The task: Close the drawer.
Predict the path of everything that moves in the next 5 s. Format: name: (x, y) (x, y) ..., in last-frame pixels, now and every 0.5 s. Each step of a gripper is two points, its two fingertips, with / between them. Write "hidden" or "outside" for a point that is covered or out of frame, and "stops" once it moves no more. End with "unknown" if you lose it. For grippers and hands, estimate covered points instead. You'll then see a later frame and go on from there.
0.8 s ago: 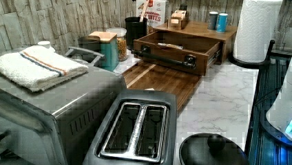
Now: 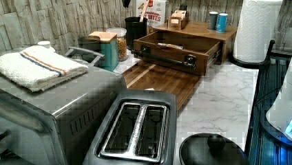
wooden drawer with black handle: (178, 51) (178, 51) (178, 51) (178, 51) (178, 51) (178, 51) (181, 49) (186, 45) (192, 41) stops
black robot gripper: (125, 7)/(127, 7) (131, 26)/(134, 27) (137, 44)/(139, 44) (140, 57)/(143, 58) (144, 71)/(147, 71) (151, 69)/(153, 69) (158, 64)/(161, 65) (165, 59)/(168, 60) (171, 54)/(174, 55) (173, 52)/(176, 53) (173, 53)/(175, 53)

